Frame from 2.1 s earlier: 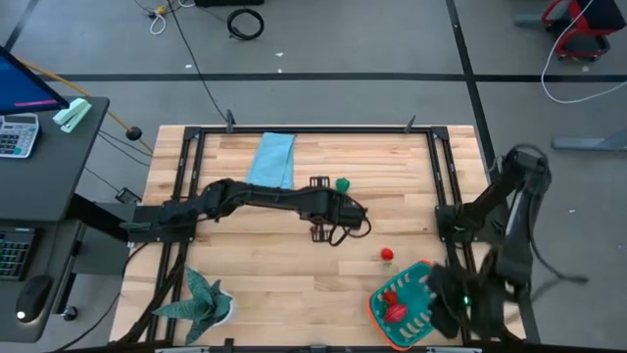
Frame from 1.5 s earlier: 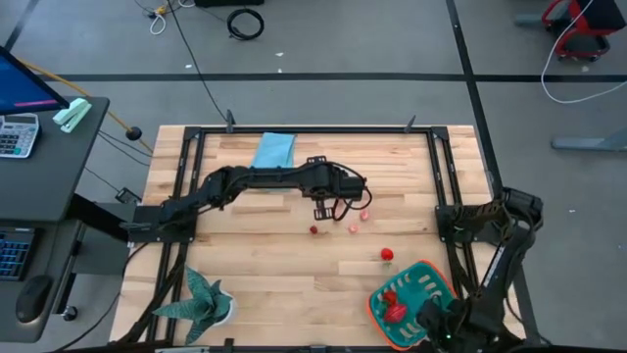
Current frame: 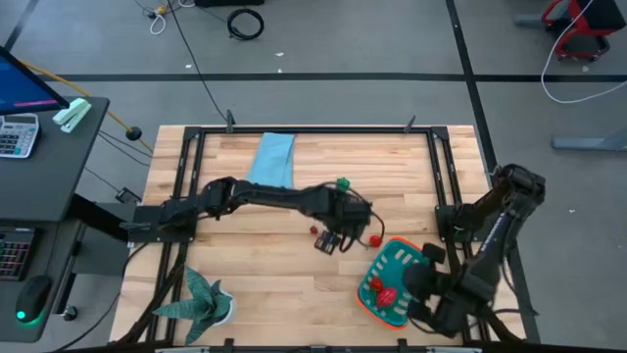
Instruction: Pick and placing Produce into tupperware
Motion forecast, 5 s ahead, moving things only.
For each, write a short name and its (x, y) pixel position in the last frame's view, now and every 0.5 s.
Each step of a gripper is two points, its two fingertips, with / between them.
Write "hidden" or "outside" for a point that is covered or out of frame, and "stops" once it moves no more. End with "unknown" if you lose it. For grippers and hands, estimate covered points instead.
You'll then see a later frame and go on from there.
small red tomato: (375, 240) (375, 240) hidden hidden hidden (375, 240) (375, 240) (375, 231) (374, 224) (383, 243) (390, 264)
robot's left gripper: (347, 221)/(339, 237) (360, 228)/(352, 243) (364, 226)/(358, 240) (370, 227)/(363, 241) (370, 243)/(363, 256) (369, 243)/(364, 254) (369, 244)/(365, 251) (369, 233)/(369, 234) (368, 214)/(368, 214) (380, 232)/(380, 232) (387, 277)/(387, 277)
robot's right gripper: (402, 277)/(403, 272) (384, 249)/(386, 241) (386, 235)/(388, 226) (391, 222)/(397, 206) (401, 218)/(411, 204) (410, 221)/(421, 208) (410, 220)/(421, 208) (409, 220)/(420, 207) (407, 215)/(418, 203) (402, 202)/(413, 190) (402, 201)/(413, 190)

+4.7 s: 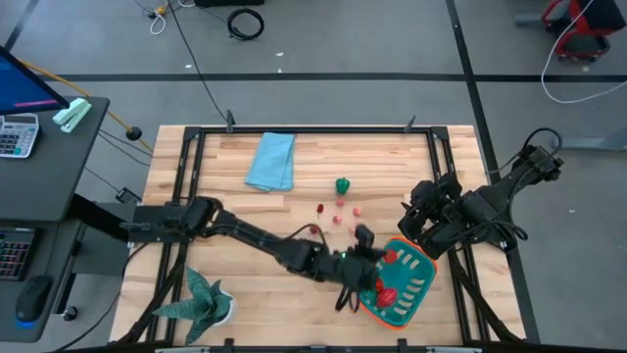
small red tomato: (390, 256) (389, 269) (389, 281) (387, 270) (389, 271) stops
robot's left gripper: (386, 253)/(386, 253) (387, 284)/(387, 284) (386, 278)/(386, 279) (386, 272)/(384, 279) (385, 242)/(383, 257) (323, 162)/(324, 176) (283, 105)/(289, 120) (268, 91)/(276, 105) (261, 86)/(269, 98) stops
robot's right gripper: (402, 202)/(413, 190) (402, 201)/(413, 190) (402, 201)/(413, 190) (402, 201)/(413, 191) (403, 203)/(413, 193) (388, 213)/(397, 202) (361, 201)/(371, 190) (345, 188)/(357, 180) (339, 191)/(350, 184) (336, 187)/(348, 179) (336, 187)/(346, 180)

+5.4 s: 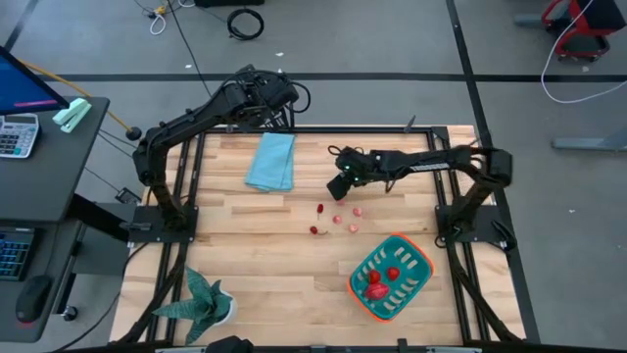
red strawberry: (374, 277) (374, 277) (374, 277) hidden hidden hidden (367, 288) stops
robot's left gripper: (262, 86)/(269, 98) (262, 87)/(269, 98) (262, 86)/(269, 98) (263, 86)/(270, 97) (263, 86)/(270, 97) (263, 86)/(270, 97) (263, 86)/(271, 96) (294, 126)/(297, 137) (302, 152)/(303, 162) (308, 163)/(308, 173) (308, 166)/(308, 175)
robot's right gripper: (335, 184)/(344, 176) (377, 232)/(386, 222) (382, 265)/(390, 253) (369, 272)/(376, 259) (371, 277)/(378, 263) (364, 247)/(368, 230) (352, 213)/(361, 202) (354, 215)/(363, 204) (354, 216)/(363, 205) (356, 214)/(360, 209) (375, 214)/(376, 213)

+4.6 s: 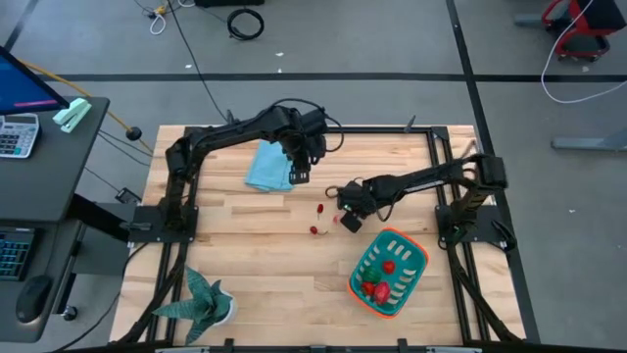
robot's left gripper: (308, 163)/(308, 173) (310, 168)/(310, 178) (313, 198)/(311, 208) (316, 204)/(313, 215) (322, 206)/(318, 219) (323, 204)/(321, 214) (326, 211)/(326, 212) (350, 205)/(350, 206) (369, 251)/(369, 252) (378, 284)/(378, 285) (381, 265)/(378, 275)
robot's right gripper: (358, 210)/(359, 207) (380, 225)/(381, 223) (385, 260)/(387, 254) (377, 262)/(380, 253) (375, 258)/(379, 248) (374, 250)/(378, 240) (374, 250)/(379, 240) (377, 253)/(382, 244) (413, 293)/(416, 285) (402, 283)/(406, 276) (402, 283)/(406, 276)

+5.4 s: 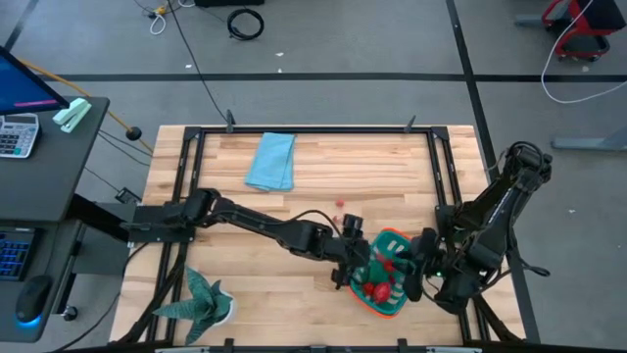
small pink fruit: (337, 220) hidden hidden hidden hidden hidden hidden hidden (362, 282) stops
robot's left gripper: (369, 242)/(366, 257) (335, 219)/(335, 232) (339, 212)/(339, 225) (337, 212)/(339, 224) (341, 223)/(342, 225) (358, 247)/(358, 249) (374, 284)/(374, 287) (378, 266)/(378, 271) (375, 263)/(374, 276) (329, 246)/(327, 255) (313, 231)/(310, 245)
robot's right gripper: (390, 263)/(394, 254) (376, 231)/(382, 223) (376, 229)/(381, 221) (376, 230)/(381, 222) (376, 230)/(381, 222) (380, 221)/(385, 213) (389, 220)/(394, 215) (389, 220)/(394, 214) (390, 220)/(394, 214) (384, 221)/(388, 216) (363, 206)/(370, 197)

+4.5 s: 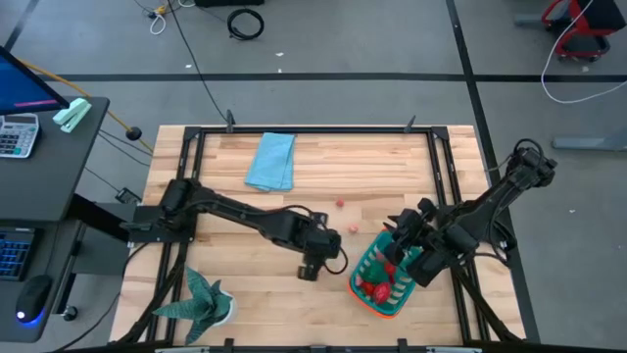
robot's left gripper: (329, 246)/(327, 255) (313, 231)/(310, 245) (312, 230)/(310, 244) (312, 229)/(310, 244) (312, 229)/(310, 243) (311, 230)/(311, 243) (315, 231)/(315, 243) (319, 232)/(320, 243) (318, 230)/(318, 242) (316, 220)/(316, 232) (312, 221)/(312, 234)
robot's right gripper: (384, 221)/(388, 216) (363, 206)/(370, 197) (343, 212)/(348, 201) (339, 209)/(344, 198) (338, 207)/(343, 198) (342, 201)/(342, 200) (382, 245)/(383, 243) (390, 274)/(392, 269) (385, 271)/(389, 259) (382, 264)/(387, 253) (382, 264)/(386, 253)

